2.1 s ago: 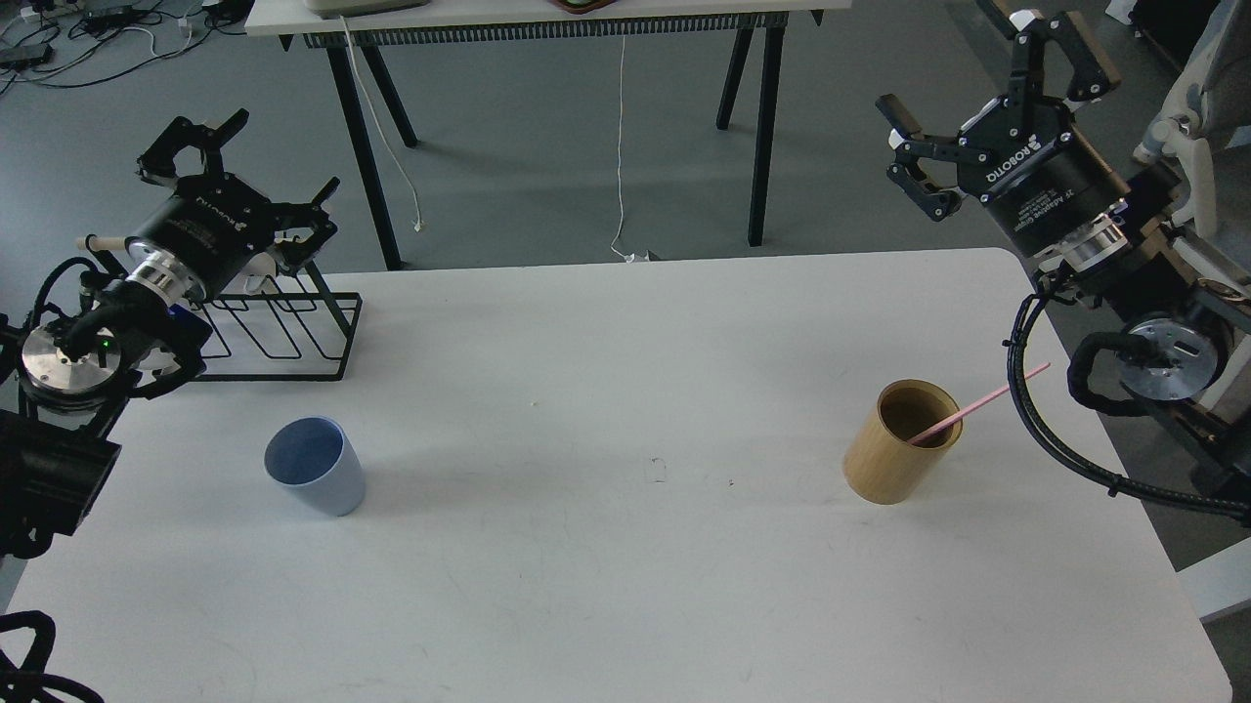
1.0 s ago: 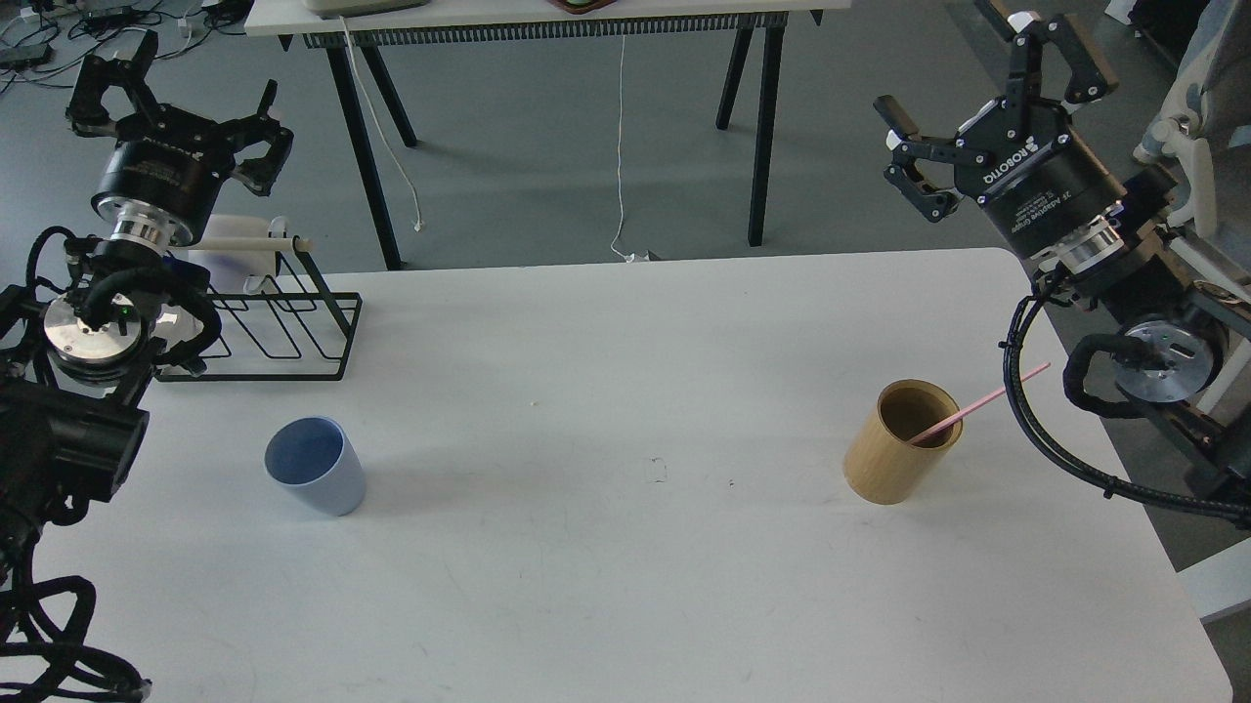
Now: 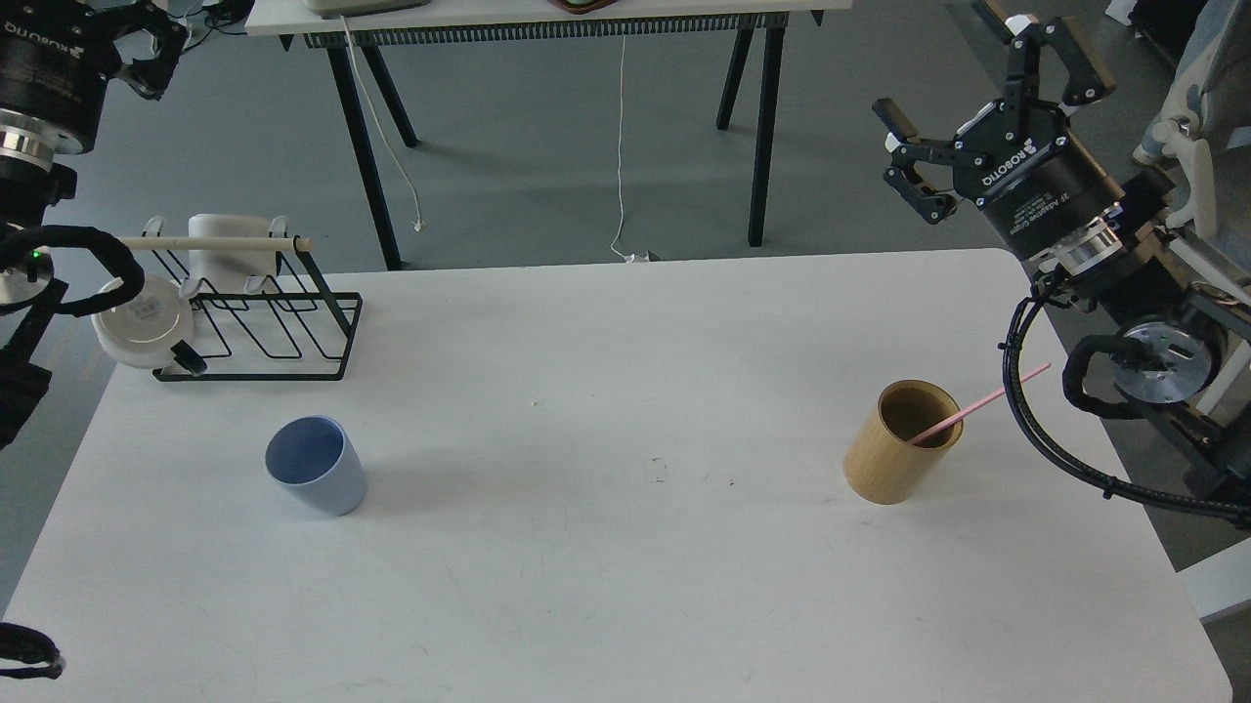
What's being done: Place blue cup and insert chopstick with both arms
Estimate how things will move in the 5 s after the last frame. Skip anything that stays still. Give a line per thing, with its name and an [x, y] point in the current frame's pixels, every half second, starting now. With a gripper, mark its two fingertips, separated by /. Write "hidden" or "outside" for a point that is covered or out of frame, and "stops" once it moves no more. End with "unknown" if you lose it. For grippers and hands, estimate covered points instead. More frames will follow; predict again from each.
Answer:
blue cup: [315, 467] [315, 467] [315, 467] [315, 467] [315, 467] [315, 467] [315, 467] [315, 467] [314, 467] [313, 462] [373, 426]
robot's left gripper: outside outside [290, 100]/[269, 142] [326, 347]/[270, 326] [332, 386]/[274, 363] [318, 413]/[259, 391] [308, 429]/[249, 410] [295, 445]/[251, 431] [295, 438]/[258, 425] [282, 440]/[278, 439] [310, 415]/[307, 414]
robot's right gripper: [978, 6]/[885, 100] [983, 15]/[891, 107] [986, 19]/[894, 110] [990, 31]/[899, 120] [991, 33]/[901, 121] [991, 45]/[902, 133] [990, 57]/[903, 143] [995, 58]/[907, 143] [996, 61]/[908, 146] [998, 64]/[910, 149] [1009, 60]/[919, 144]

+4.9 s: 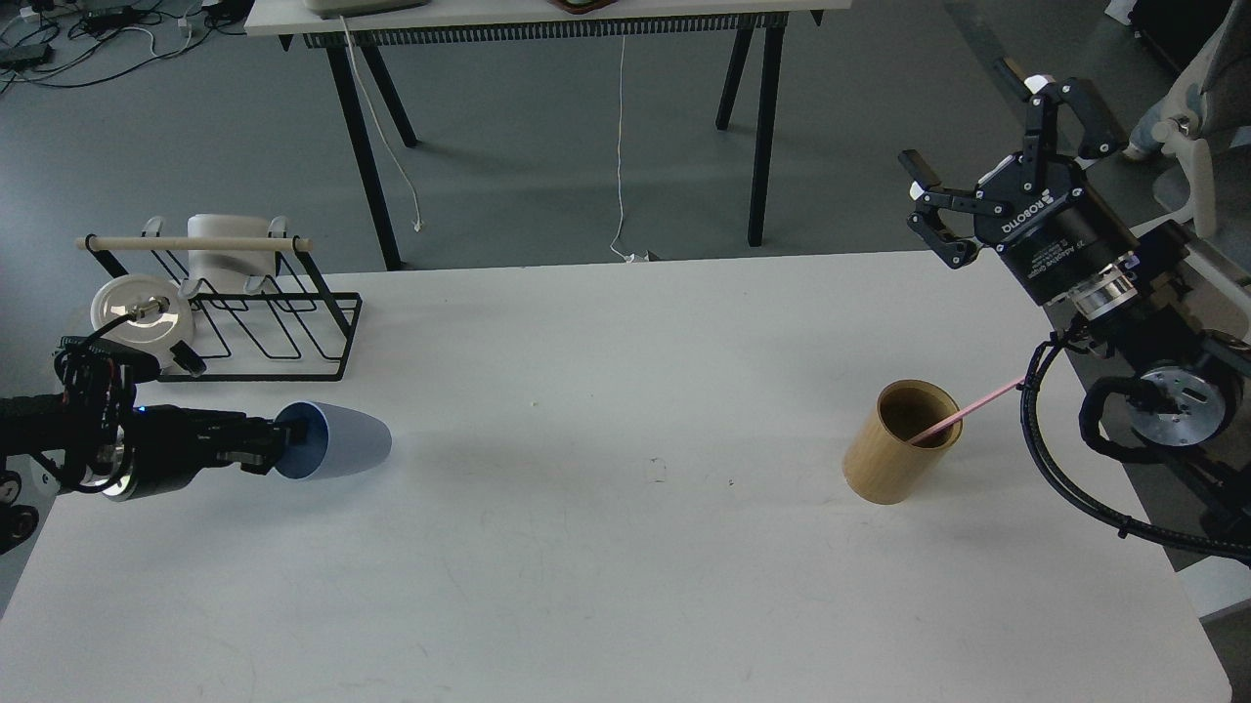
blue cup: [332, 439] [576, 359] [606, 404] [600, 396] [607, 416] [612, 445] [620, 450] stops
robot's left gripper: [296, 426]/[294, 425] [535, 338]/[533, 337] [599, 376]/[597, 372] [595, 351]/[593, 346] [607, 386]/[605, 381] [608, 411]/[606, 404] [609, 434]/[603, 420] [657, 430]/[633, 383] [756, 410]/[706, 366] [670, 174]/[641, 215] [480, 29]/[508, 102]
robot's right gripper: [999, 67]/[911, 151] outside/[1127, 80] outside/[1170, 110] outside/[1180, 127] outside/[1182, 136] outside/[1187, 146] outside/[1181, 147] outside/[1183, 146] outside/[1219, 115] outside/[1160, 93] [1077, 75]/[1062, 142]

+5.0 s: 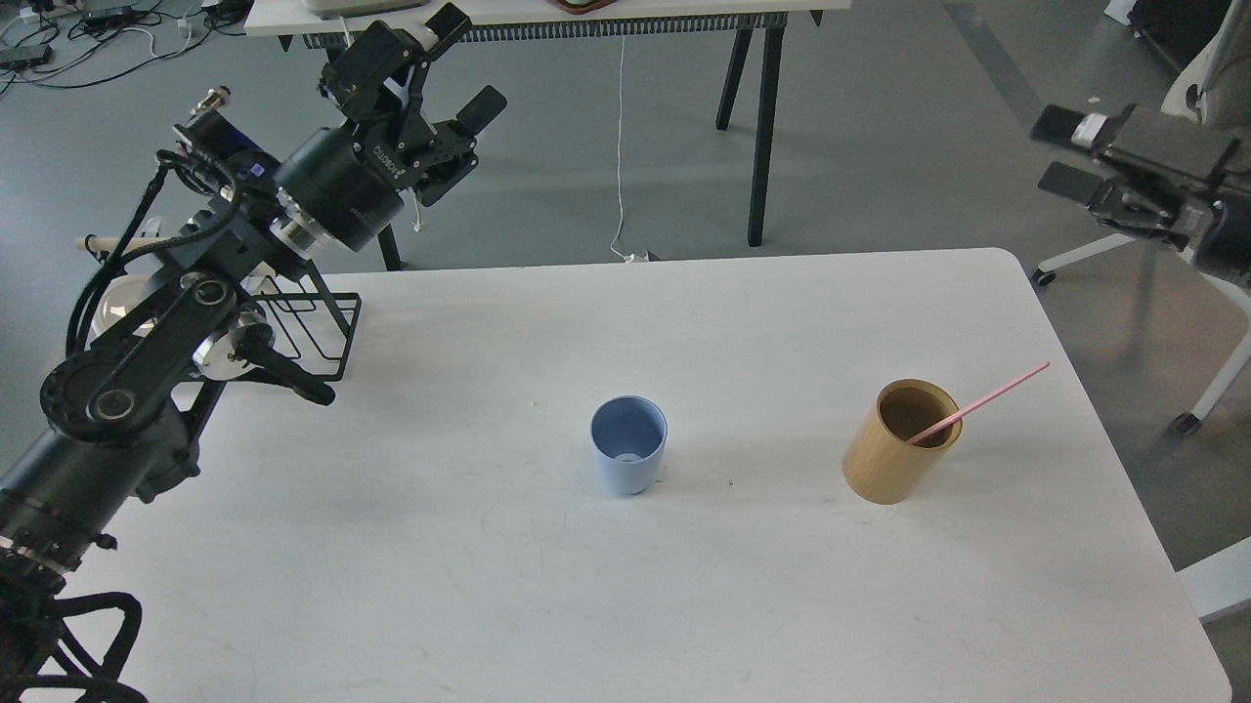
pink chopstick: [964, 410] [964, 410] [964, 410] [964, 410] [964, 410] [964, 410] [964, 417] [963, 421] [963, 408] [970, 363] [972, 294]
robot's left gripper: [473, 28]/[502, 101] [466, 65]/[495, 135] [470, 77]/[498, 146] [467, 98]/[494, 167] [467, 101]/[494, 169] [477, 111]/[505, 179] [476, 119]/[504, 186] [476, 124]/[504, 191] [482, 127]/[509, 194] [486, 133]/[513, 199] [484, 148]/[510, 213]
robot's right gripper: [1048, 113]/[1049, 167] [1013, 291]/[1068, 272] [1028, 355]/[1083, 345] [1002, 374]/[1039, 370] [1010, 375]/[1030, 373] [1013, 368]/[1028, 367] [1013, 368]/[1022, 368] [1012, 370]/[1016, 369] [1017, 360]/[1019, 360] [1030, 309]/[1032, 309] [1079, 230]/[1081, 230]

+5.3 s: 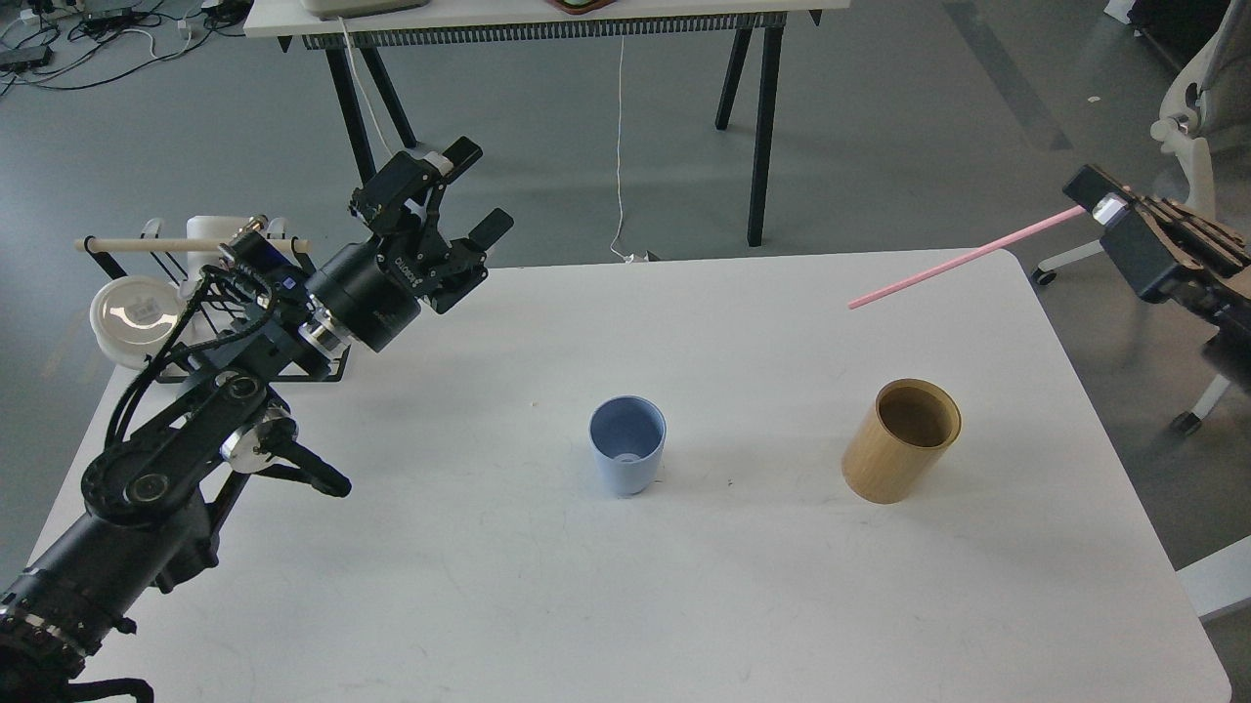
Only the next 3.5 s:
pink chopstick: [973, 256] [791, 301] [679, 340] [645, 370] [658, 397] stops
robot's left gripper: [483, 156]/[508, 221] [479, 162]/[504, 226] [476, 176]/[500, 240] [470, 178]/[495, 241] [471, 176]/[496, 240] [479, 166]/[506, 231] [464, 138]/[501, 205] [407, 141]/[450, 208]
robot's right gripper: [1076, 181]/[1078, 181] [833, 218]/[834, 218] [714, 240]/[716, 239] [660, 291]/[664, 288] [651, 321]/[692, 290] [710, 115]/[745, 134] [947, 28]/[893, 112] [904, 92]/[835, 179]

